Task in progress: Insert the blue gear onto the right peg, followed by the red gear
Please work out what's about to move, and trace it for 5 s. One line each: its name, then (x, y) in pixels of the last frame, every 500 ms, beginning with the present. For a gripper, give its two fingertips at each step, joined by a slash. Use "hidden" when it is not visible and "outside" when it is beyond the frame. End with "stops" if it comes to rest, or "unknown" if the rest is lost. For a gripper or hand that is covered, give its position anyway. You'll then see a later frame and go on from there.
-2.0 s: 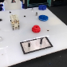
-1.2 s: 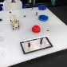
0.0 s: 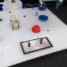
blue gear: (43, 18) (43, 18) (43, 18) (44, 18) (45, 17) (46, 16) (48, 15) (49, 14) (50, 15) (50, 19) (48, 26)
gripper: (40, 9)/(56, 9) (39, 16)/(53, 15) (35, 22)/(49, 21) (35, 23)/(48, 22) (38, 23)/(46, 22) (39, 21)/(48, 21) (40, 17)/(51, 16) (41, 15)/(53, 14) (41, 16)/(54, 15) (39, 20)/(54, 19) (36, 29)/(53, 28)

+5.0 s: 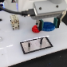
blue gear: (48, 26) (48, 35) (46, 39) (46, 38) (45, 38) (44, 38) (43, 39) (43, 39) (42, 42) (41, 43) (41, 43)
gripper: (36, 29)/(53, 28) (35, 40)/(52, 38) (33, 45)/(49, 43) (33, 43)/(49, 42) (33, 41)/(50, 40) (31, 44)/(47, 42) (29, 45)/(45, 44) (30, 45)/(45, 44) (29, 50)/(44, 48) (29, 50)/(44, 49) (27, 43)/(51, 40)

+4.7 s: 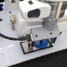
red gear: hidden (36, 29) (36, 29) (36, 29) (36, 29) (36, 29) (36, 29) (37, 29) (38, 27) (40, 27) (41, 28)
gripper: (29, 49)/(47, 47) (28, 38)/(51, 35) (28, 29)/(49, 28) (25, 30)/(44, 28) (23, 32)/(41, 30) (22, 33)/(40, 31) (23, 33)/(39, 31) (27, 33)/(35, 32) (29, 29)/(38, 28) (28, 28)/(38, 28) (30, 30)/(41, 29)

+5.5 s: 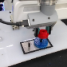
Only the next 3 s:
red gear: (43, 34) (43, 38) (43, 38) (43, 36) (43, 37) (42, 38) (42, 40)
gripper: (32, 37)/(43, 36) (31, 41)/(43, 40) (32, 41)/(43, 40) (32, 39)/(43, 38) (31, 41)/(42, 40) (30, 42)/(41, 41) (30, 45)/(41, 44)

